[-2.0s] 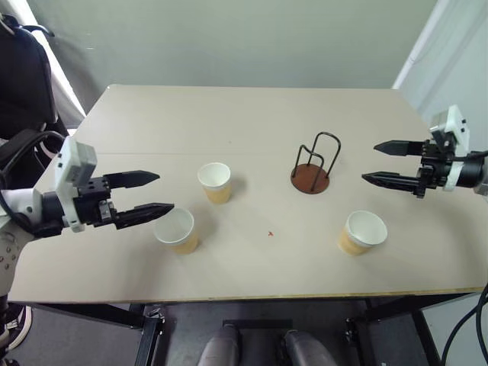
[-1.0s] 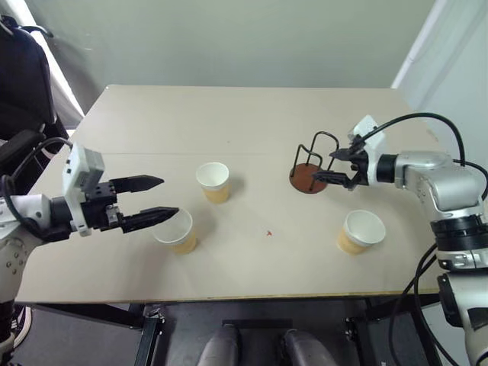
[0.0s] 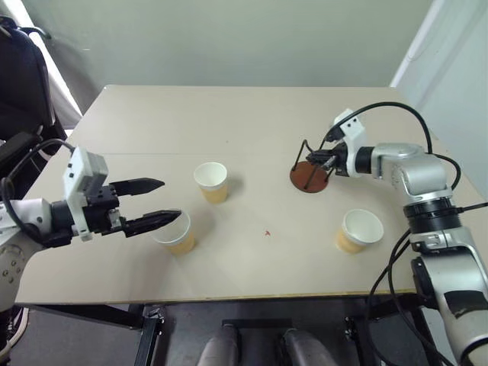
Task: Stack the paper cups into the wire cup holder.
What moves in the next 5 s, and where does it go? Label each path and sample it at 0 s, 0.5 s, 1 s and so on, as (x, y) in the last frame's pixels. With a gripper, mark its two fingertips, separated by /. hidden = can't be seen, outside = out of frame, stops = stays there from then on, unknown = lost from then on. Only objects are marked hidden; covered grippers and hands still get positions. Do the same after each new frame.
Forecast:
wire cup holder with wooden base: (314, 164) (278, 190) (267, 216) (267, 224) stops
tan and white paper cup: (361, 233) (357, 231) (357, 231) (357, 231) (357, 231) (357, 231) (357, 231) (354, 231) (325, 207) (287, 175) (281, 189)
left gripper: (165, 183)/(181, 212) (170, 181)/(186, 210) (175, 187)/(191, 216) (171, 187)/(188, 216) (172, 188)/(187, 218) (193, 192)/(202, 226) (213, 196)/(217, 235) (209, 195)/(213, 235) (205, 191)/(210, 230) (199, 187)/(207, 227) (200, 189)/(208, 229)
right gripper: (308, 156)/(306, 159) (281, 185)/(281, 191) (270, 212)/(271, 219) (269, 222)/(272, 233) (275, 216)/(286, 249) (313, 218)/(319, 254) (351, 220)/(352, 259) (350, 229)/(349, 253) (330, 206)/(325, 218) (298, 176)/(293, 191) (289, 192)/(287, 204)

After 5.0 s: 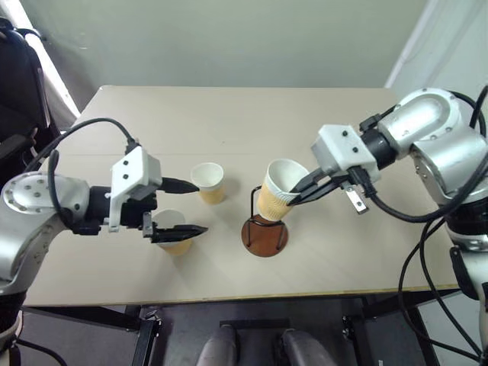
wire cup holder with wooden base: (267, 224) (266, 224) (265, 224) (265, 224) (265, 224) (265, 224) (270, 224) (271, 224) (272, 224) (275, 223) (277, 223)
tan and white paper cup: (281, 189) (274, 199) (266, 211) (261, 219) (261, 219) (262, 219) (267, 219) (269, 219) (271, 219) (274, 218) (276, 218)
tan and white paper cup: (171, 233) (170, 233) (169, 233) (169, 233) (169, 232) (183, 222) (235, 186) (264, 185) (266, 196) (275, 212) (277, 212)
tan and white paper cup: (209, 183) (208, 183) (207, 183) (207, 183) (207, 183) (208, 183) (213, 182) (215, 182) (216, 182) (218, 181) (221, 181)
left gripper: (200, 189)/(208, 229) (194, 200)/(199, 240) (184, 213)/(185, 252) (178, 223)/(176, 262) (175, 239)/(175, 251) (186, 233)/(188, 237) (232, 193)/(236, 203) (256, 189)/(261, 203) (261, 190)/(257, 209) (261, 186)/(248, 213) (242, 179)/(235, 204)
right gripper: (289, 192)/(287, 204) (302, 185)/(302, 206) (320, 177)/(323, 209) (332, 174)/(336, 210) (335, 171)/(336, 209) (339, 171)/(340, 209) (351, 173)/(353, 216) (359, 175)/(358, 219) (359, 175)/(357, 219) stops

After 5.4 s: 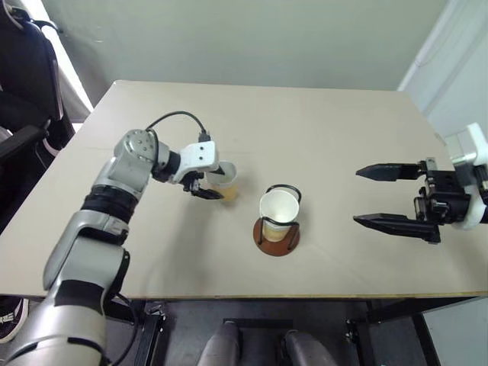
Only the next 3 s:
tan and white paper cup: (223, 181) (231, 165) (258, 174) (273, 188) (281, 208) stops
left gripper: (226, 174)/(224, 197) (234, 174)/(238, 180) (255, 181)/(260, 194) (268, 187)/(268, 206) (273, 180)/(253, 215) (218, 174)/(213, 211) (179, 171)/(189, 201)
right gripper: (355, 173)/(353, 218) (358, 172)/(354, 217) (362, 173)/(357, 217) (366, 172)/(360, 217) (366, 172)/(359, 216) (375, 177)/(371, 216) (407, 164)/(402, 200)

